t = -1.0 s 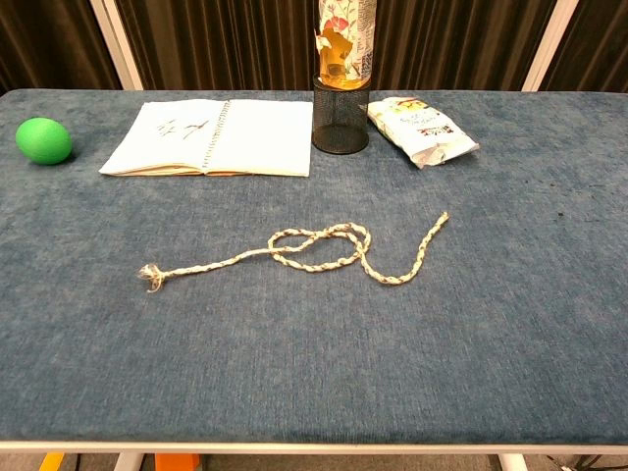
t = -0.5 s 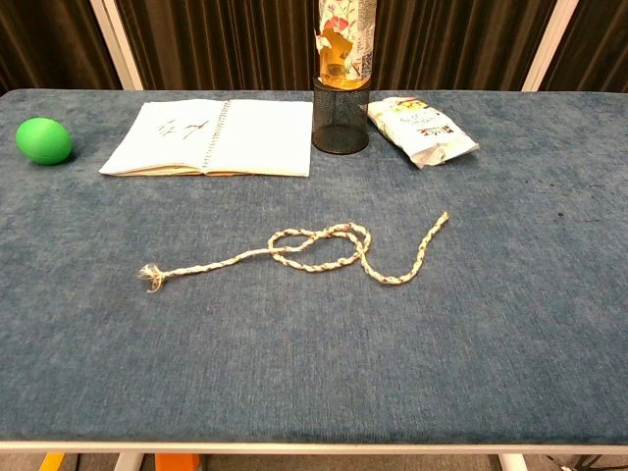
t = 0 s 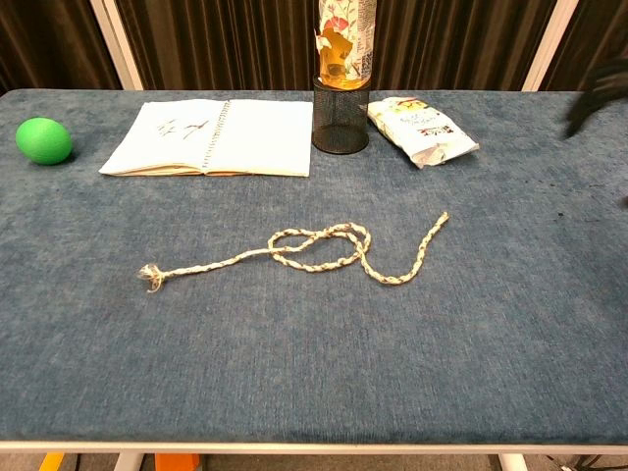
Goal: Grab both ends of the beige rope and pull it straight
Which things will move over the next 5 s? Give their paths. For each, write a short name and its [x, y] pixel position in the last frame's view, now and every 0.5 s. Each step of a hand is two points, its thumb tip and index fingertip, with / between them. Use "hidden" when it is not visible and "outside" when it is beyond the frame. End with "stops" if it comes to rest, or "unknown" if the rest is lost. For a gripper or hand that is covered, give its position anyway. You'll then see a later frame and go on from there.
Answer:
beige braided rope: [312, 250] [312, 250] [312, 250] [312, 250] [315, 247] [323, 238] [339, 232] stops
left robot hand: outside outside outside outside outside [7, 184]/[46, 112] [163, 244]/[188, 209] [193, 272]/[207, 243] [203, 266]/[216, 242] [210, 269]/[221, 248] [210, 273]/[217, 259]
right robot hand: [622, 203]/[567, 135] [473, 233]/[434, 202] [450, 247]/[419, 223] [433, 249]/[414, 237] [443, 229]/[433, 223] [482, 183]/[473, 176] [516, 171]/[509, 164] [512, 177]/[505, 171] [513, 178]/[506, 172] stops

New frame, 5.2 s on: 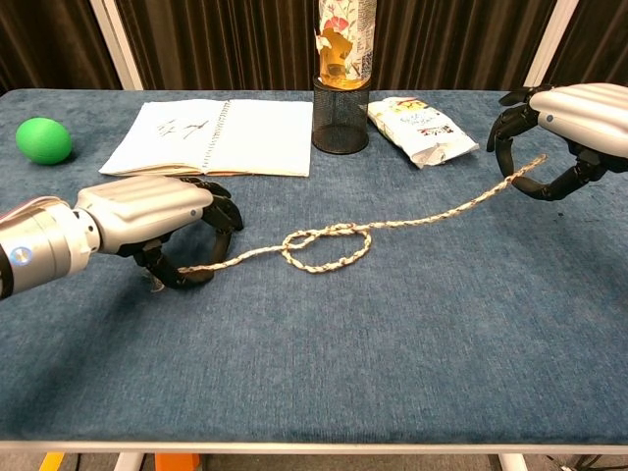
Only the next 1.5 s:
beige braided rope: [341, 234] [345, 229] [337, 203] [329, 221]
left robot hand: [210, 275]/[216, 263] [192, 260]/[198, 248] [97, 214]/[102, 204] [68, 223]/[73, 214]
right robot hand: [515, 182]/[508, 176] [534, 171]/[528, 164] outside [626, 227]/[619, 217]

